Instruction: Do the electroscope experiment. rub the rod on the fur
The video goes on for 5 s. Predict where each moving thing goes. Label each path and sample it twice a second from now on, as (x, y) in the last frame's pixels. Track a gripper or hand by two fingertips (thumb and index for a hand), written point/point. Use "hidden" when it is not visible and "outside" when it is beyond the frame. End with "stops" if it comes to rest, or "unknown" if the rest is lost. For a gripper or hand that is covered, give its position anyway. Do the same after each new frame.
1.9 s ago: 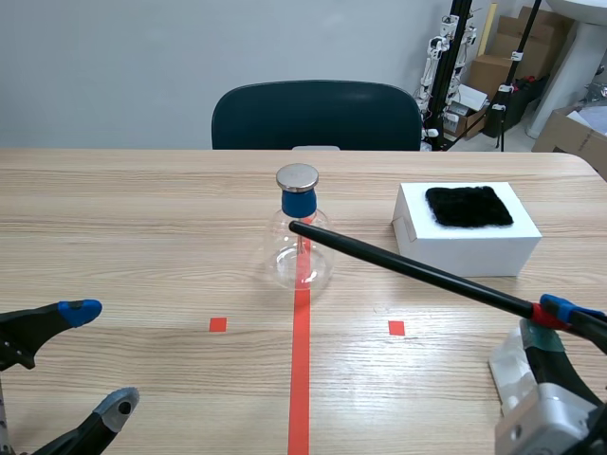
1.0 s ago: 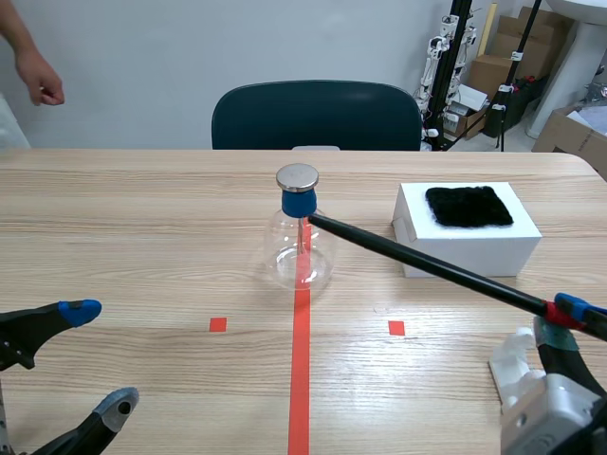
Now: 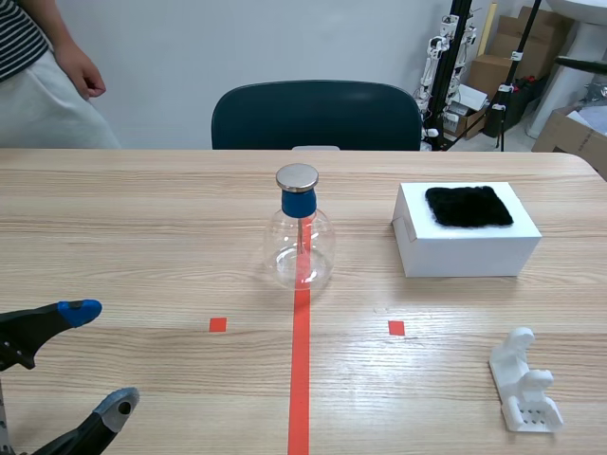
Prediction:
black rod with red tape band: (605, 86) (595, 115) (565, 135) (583, 150) (577, 157) (580, 164) (573, 168) (572, 171) (554, 172) (573, 172) (581, 179)
human hand on the left: outside outside (182, 100)/(180, 119) (281, 99)/(274, 114) (328, 74)/(324, 85) (349, 62)/(346, 70) (319, 64)/(316, 74) (268, 67)/(266, 77) (263, 72)/(260, 81) (252, 72)/(249, 82) (200, 93)/(201, 104)
human hand on the right: (86, 98)/(91, 93) (200, 74)/(204, 78) (243, 57)/(249, 59) outside outside (530, 61)/(536, 66) (462, 53)/(466, 62) (422, 56)/(426, 62) (395, 64)/(397, 72) (402, 89)/(411, 98) (377, 86)/(384, 93)

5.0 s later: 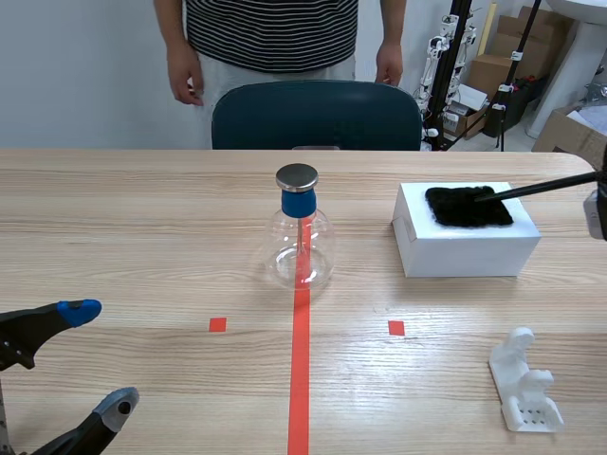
black rod with red tape band: (581, 179) (552, 179) (593, 186) (593, 189) (568, 188) (578, 190) (573, 183) (596, 162) (568, 125) (495, 162) (418, 220)
human hand on the left: (200, 93)/(201, 104) (120, 102)/(120, 115) (117, 97)/(118, 106) outside outside outside outside outside outside outside outside
human hand on the right: (377, 86)/(384, 93) (292, 77)/(299, 81) (279, 79)/(286, 82) (220, 85)/(225, 89) (174, 101)/(179, 106) (157, 116)/(164, 123) (119, 120)/(126, 125) (44, 122)/(54, 128) outside outside outside
robot's right gripper: outside outside outside outside outside outside outside outside outside outside (531, 263)/(542, 247)

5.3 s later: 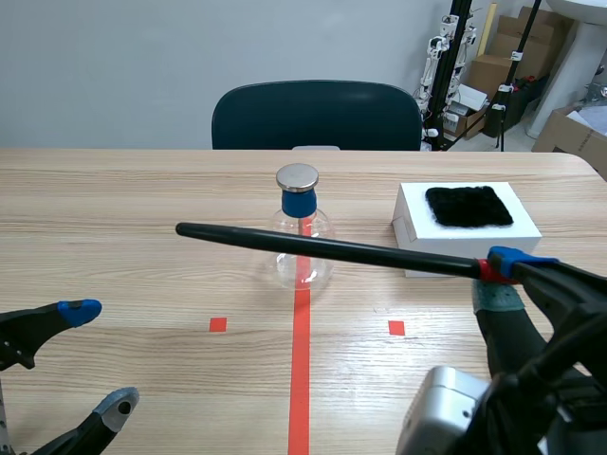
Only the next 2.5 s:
black rod with red tape band: (373, 255) (372, 255) (371, 255) (370, 255) (370, 255) (366, 272)
robot's right gripper: (501, 269)/(512, 254) (497, 271)/(508, 255) (497, 271)/(508, 255) (499, 271)/(510, 255) (499, 271)/(510, 255) (490, 287)/(500, 272)

